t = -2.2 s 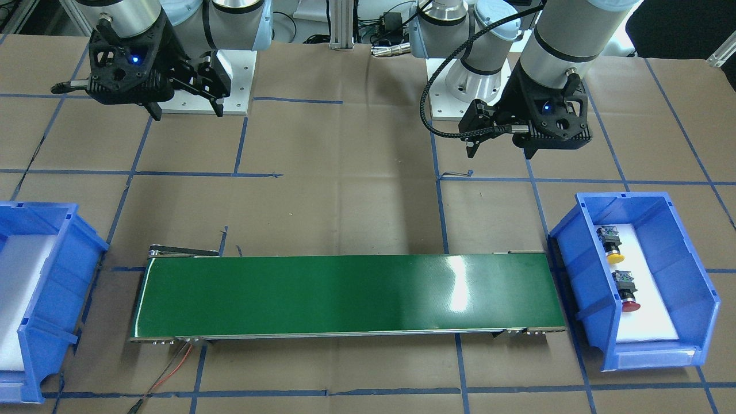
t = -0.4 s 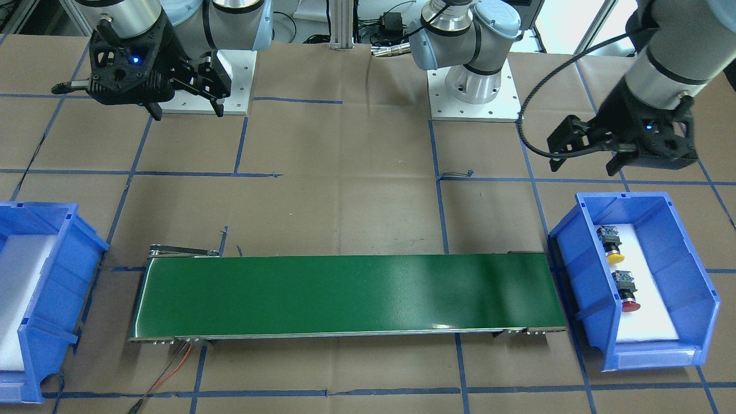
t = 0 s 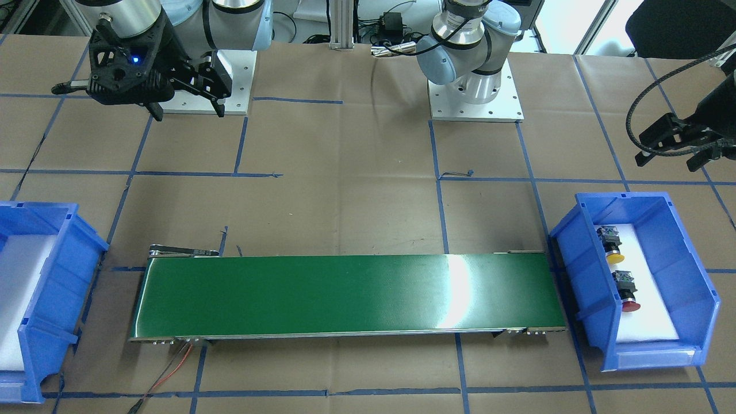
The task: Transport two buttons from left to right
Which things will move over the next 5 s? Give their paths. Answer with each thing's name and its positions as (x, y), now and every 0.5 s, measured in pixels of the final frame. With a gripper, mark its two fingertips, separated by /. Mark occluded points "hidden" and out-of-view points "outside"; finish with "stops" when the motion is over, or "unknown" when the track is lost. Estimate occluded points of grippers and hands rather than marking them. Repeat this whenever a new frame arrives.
yellow push button: (611, 244) (611, 244) (611, 244) (611, 244) (611, 244) (611, 244) (618, 238) (628, 230) (655, 212) (631, 220) (568, 249)
robot's left gripper: (684, 169)/(637, 164) (700, 196)/(654, 192) (678, 234)/(635, 230) (649, 248)/(609, 246) (632, 248)/(594, 246) (625, 249)/(591, 248) (616, 251)/(599, 250) (634, 240)/(617, 239) (668, 214)/(649, 213) (652, 231)/(633, 231) (576, 254)/(555, 255)
robot's right gripper: (221, 115)/(165, 119) (217, 118)/(172, 121) (207, 122)/(185, 123) (220, 116)/(165, 119) stops

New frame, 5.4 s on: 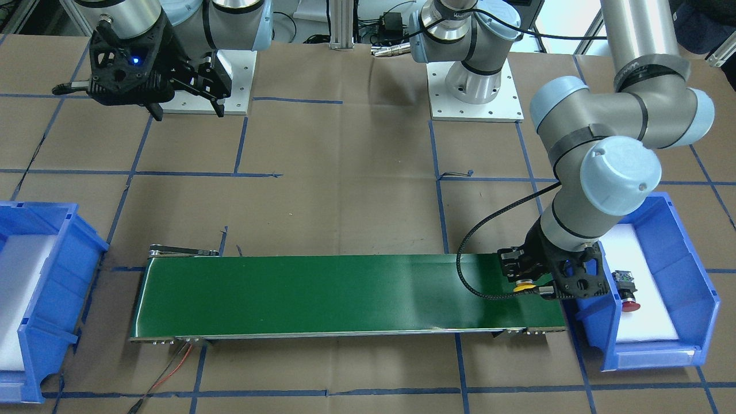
yellow push button: (519, 270) (504, 280) (496, 285) (489, 286) (479, 286) (467, 285) (456, 286) (445, 286) (434, 286) (423, 287) (412, 287)
robot's left gripper: (531, 275)/(511, 277) (511, 284)/(493, 286) (507, 286)/(489, 288) (526, 285)/(485, 290) (545, 260)/(497, 266) (564, 237)/(513, 243) (641, 241)/(588, 244) (696, 247)/(646, 245) (692, 264)/(645, 260) (678, 280)/(632, 275) (659, 289)/(616, 285)

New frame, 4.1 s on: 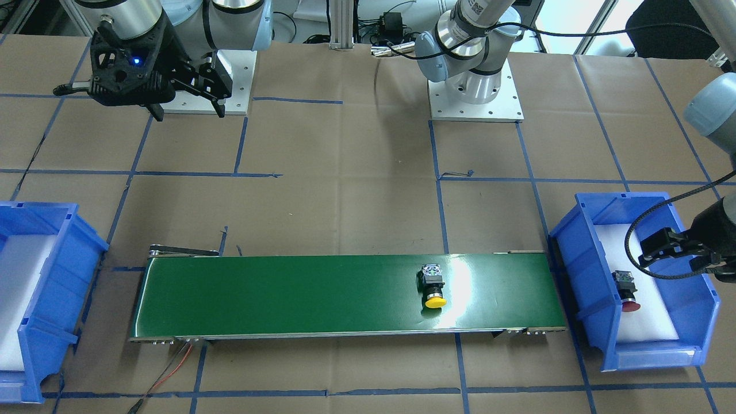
yellow push button: (432, 286) (421, 287) (410, 287) (399, 287) (388, 287) (377, 287) (366, 288) (355, 288) (343, 289) (331, 289) (319, 289)
red push button: (626, 291) (626, 291) (626, 291) (626, 291) (627, 290) (640, 284) (657, 274) (657, 263) (658, 251) (613, 256) (561, 263)
robot's left gripper: (690, 266)/(643, 262) (675, 282)/(630, 277) (657, 291)/(614, 286) (644, 297)/(604, 292) (641, 300)/(613, 297) (643, 299)/(628, 297) (667, 283)/(650, 281) (689, 255)/(671, 254) (670, 259)/(652, 258) (606, 264)/(588, 264) (553, 267)/(536, 267)
robot's right gripper: (222, 116)/(165, 119) (222, 116)/(165, 119) (221, 116)/(165, 119) (221, 116)/(165, 119) (222, 116)/(166, 119) (224, 117)/(169, 120) (225, 117)/(169, 121) (227, 122)/(173, 125) (226, 125)/(172, 128) (225, 130)/(170, 133) (226, 160)/(171, 164)

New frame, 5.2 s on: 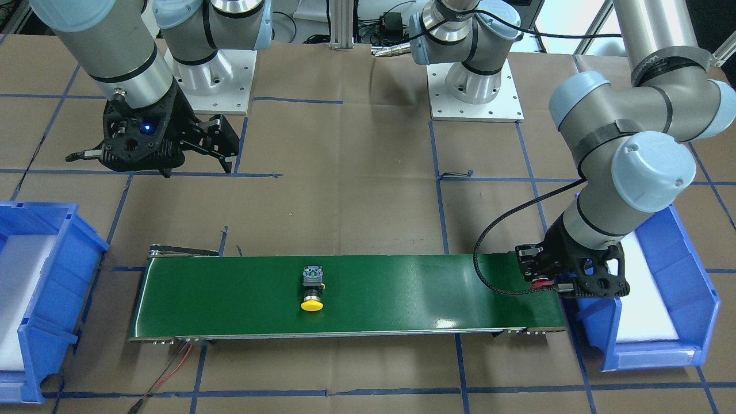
yellow push button: (313, 289) (300, 289) (288, 289) (275, 290) (264, 290) (252, 290) (241, 290) (229, 291) (218, 292) (197, 286) (159, 273)
red push button: (536, 267) (527, 273) (518, 279) (510, 285) (499, 285) (489, 285) (477, 285) (464, 286) (451, 286) (440, 286) (431, 286)
robot's left gripper: (544, 275)/(527, 275) (531, 284)/(515, 284) (528, 288)/(512, 288) (547, 292)/(506, 292) (559, 270)/(510, 270) (539, 209)/(488, 210) (531, 165)/(480, 165) (530, 166)/(478, 167) (531, 169)/(479, 170) stops
robot's right gripper: (228, 170)/(172, 174) (230, 186)/(175, 190) (231, 230)/(177, 234) (233, 254)/(180, 258) (235, 275)/(185, 277) (236, 282)/(187, 283) (238, 286)/(190, 285) (241, 284)/(195, 282) (237, 283)/(201, 283) (213, 283)/(191, 284) (115, 246)/(91, 244)

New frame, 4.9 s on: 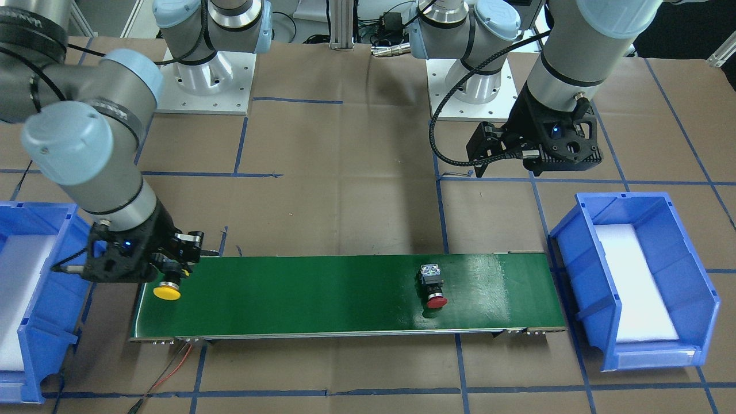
yellow push button: (171, 276) (54, 244) (5, 237) (13, 253) (21, 268) (29, 271) stops
red push button: (432, 286) (421, 286) (408, 287) (395, 287) (382, 287) (370, 287) (358, 287) (347, 287) (337, 288) (326, 289) (315, 289)
robot's right gripper: (131, 249)/(107, 247) (21, 238)/outside (5, 247)/outside (23, 256)/(0, 259) (38, 262)/(17, 265) (42, 264)/(20, 267) (41, 264)/(10, 268) (19, 252)/outside (22, 237)/outside (103, 234)/(43, 236) (171, 229)/(113, 225)

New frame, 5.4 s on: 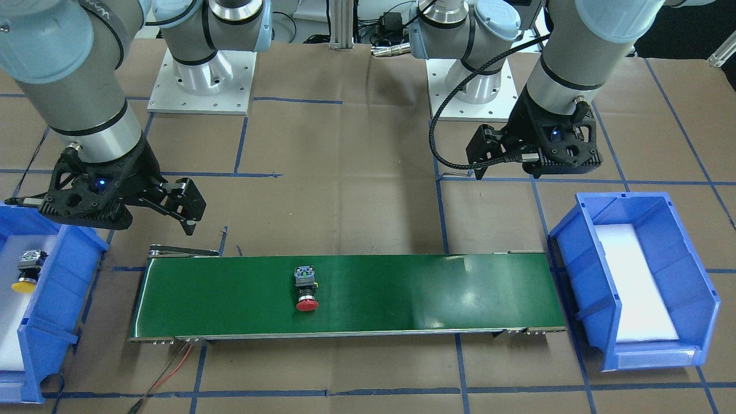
red push button: (306, 289) (294, 289) (283, 290) (271, 290) (257, 290) (243, 290) (231, 290) (219, 291) (202, 295) (154, 300) (38, 289)
robot's right gripper: (193, 232)/(135, 226) (204, 236)/(149, 231) (223, 250)/(172, 248) (230, 259)/(183, 257) (238, 266)/(193, 265) (243, 270)/(199, 269) (241, 276)/(196, 274) (233, 280)/(189, 277) (229, 282)/(197, 280) (190, 293)/(167, 293) (75, 278)/(48, 277)

